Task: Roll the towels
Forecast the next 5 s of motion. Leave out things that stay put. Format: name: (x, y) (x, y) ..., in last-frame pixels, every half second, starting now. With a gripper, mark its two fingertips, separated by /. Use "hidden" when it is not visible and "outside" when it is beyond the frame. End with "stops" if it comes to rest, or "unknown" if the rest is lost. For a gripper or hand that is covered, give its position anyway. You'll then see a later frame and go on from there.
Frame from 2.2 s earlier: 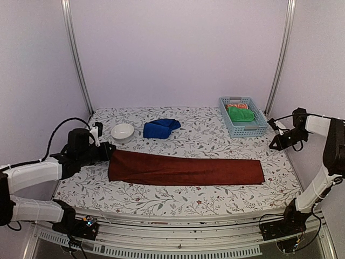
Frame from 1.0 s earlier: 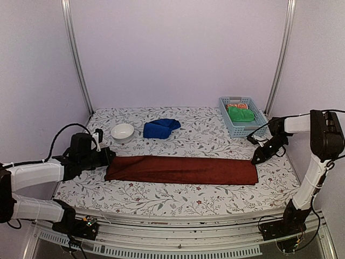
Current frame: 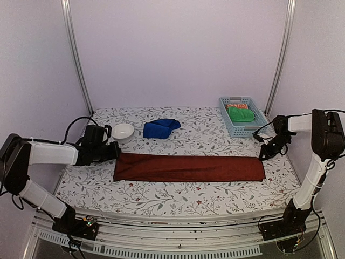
dark red towel: (189, 168) (194, 165) (195, 165) stops
robot's left gripper: (120, 151)/(120, 150) (119, 147)/(125, 145) (121, 151)/(127, 149) (128, 167)/(133, 166) (129, 167)/(134, 166) (130, 166)/(134, 165) (130, 166)/(134, 165) (130, 166)/(134, 165) (130, 166)/(134, 165) (127, 166)/(132, 166) (126, 167)/(131, 167)
robot's right gripper: (261, 159)/(261, 159) (265, 158)/(266, 158) (266, 153)/(271, 151) (260, 179)/(264, 174) (264, 181)/(268, 175) (268, 175)/(269, 175) (269, 178)/(272, 171) (268, 179)/(269, 176) (273, 174)/(273, 173) (270, 179)/(272, 173) (263, 167)/(267, 164)

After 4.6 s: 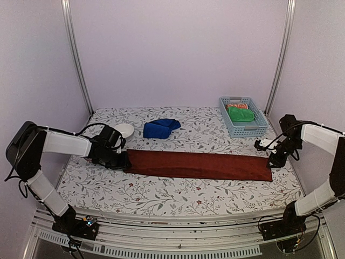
dark red towel: (197, 165) (197, 165) (201, 167) (200, 168) (200, 168) (200, 168) (210, 166) (219, 165) (212, 166) (203, 166) (196, 166)
robot's left gripper: (126, 166)/(131, 166) (128, 168)/(131, 168) (131, 177)/(131, 177) (129, 180)/(130, 180) (127, 180)/(128, 179) (127, 177)/(127, 177) (124, 174)/(125, 174) (125, 172)/(127, 172) (129, 175)/(130, 175) (132, 175)/(133, 175) (142, 175)/(143, 175)
robot's right gripper: (268, 167)/(270, 161) (263, 168)/(266, 165) (269, 165)/(272, 163) (271, 159)/(277, 157) (269, 161)/(273, 160) (269, 160)/(271, 160) (276, 156)/(276, 156) (286, 144)/(287, 144) (260, 148)/(260, 148) (230, 145)/(231, 145) (196, 147)/(196, 147)

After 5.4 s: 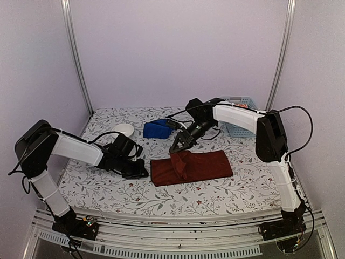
robot's left gripper: (147, 175)/(148, 175) (151, 175)/(152, 175) (151, 175)/(152, 175) (144, 175)/(147, 174) (141, 168)/(147, 167) (130, 166)/(137, 164) (150, 152)/(156, 152) (177, 155)/(181, 156) (155, 174)/(160, 175) (141, 167)/(148, 169) (146, 165)/(150, 165)
robot's right gripper: (172, 152)/(172, 152) (164, 154)/(164, 154) (157, 159)/(157, 159) (156, 157)/(161, 158) (161, 152)/(164, 149) (156, 163)/(162, 156) (187, 151)/(189, 148) (213, 157)/(215, 156) (212, 163)/(214, 161) stops

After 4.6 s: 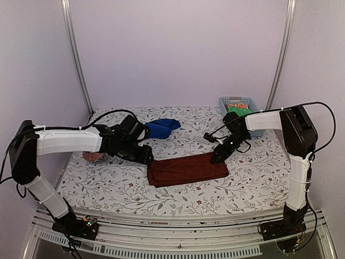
robot's left gripper: (143, 158)/(152, 159) (145, 168)/(150, 168) (149, 177)/(156, 175) (156, 181)/(160, 180) (154, 177)/(154, 177) (145, 180)/(152, 178) (145, 164)/(151, 164) (152, 161)/(152, 161) (140, 162)/(145, 161) (147, 155)/(152, 154) (166, 179)/(168, 179)
robot's right gripper: (212, 163)/(214, 160) (212, 163)/(215, 160) (213, 163)/(215, 160) (213, 163)/(215, 160) (213, 163)/(216, 161) (213, 164)/(216, 161) (218, 160)/(221, 156) (223, 178)/(226, 174) (223, 180)/(225, 176) (216, 155)/(219, 150) (218, 161)/(221, 158)

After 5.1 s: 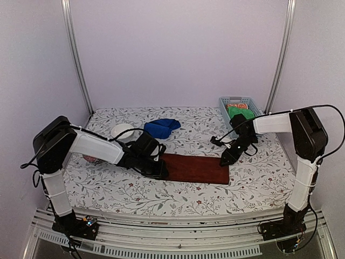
dark red towel: (193, 168) (190, 170) (190, 170) (190, 170) (196, 172) stops
robot's left gripper: (165, 174)/(167, 174) (171, 144)/(175, 145) (175, 161)/(181, 165) (174, 177)/(183, 187) (185, 191)/(189, 203) (194, 191)/(195, 201) (193, 197)/(193, 207) (196, 200)/(196, 202) (196, 201)/(196, 202) (196, 201)/(197, 201) (195, 198)/(197, 199)
robot's right gripper: (222, 167)/(225, 163) (212, 199)/(214, 194) (204, 157)/(206, 153) (188, 153)/(190, 151) (202, 156)/(205, 153) (218, 153)/(220, 146) (225, 170)/(225, 163) (222, 195)/(222, 186) (215, 208)/(212, 196) (210, 208)/(208, 197) (208, 198)/(208, 197)

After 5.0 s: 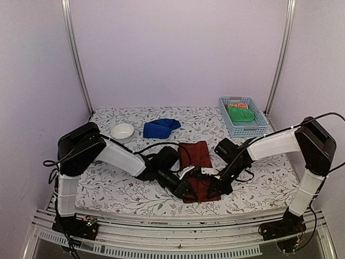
robot's left gripper: (194, 197)/(196, 199) (189, 189)/(191, 196) (196, 193)/(196, 202) (198, 193)/(198, 196) (204, 201)/(204, 203) (202, 200)/(202, 201) (200, 200)/(201, 200) (178, 187)/(183, 193) (195, 191)/(197, 203) (197, 197)/(197, 199) (200, 199)/(201, 201)
robot's right gripper: (208, 197)/(208, 196) (207, 195)/(207, 195) (207, 195)/(207, 195) (208, 193)/(209, 194) (226, 191)/(226, 186) (214, 205)/(212, 196) (208, 201)/(207, 200) (206, 200)/(206, 200) (205, 198)/(205, 198) (205, 198)/(205, 198) (224, 167)/(223, 163)

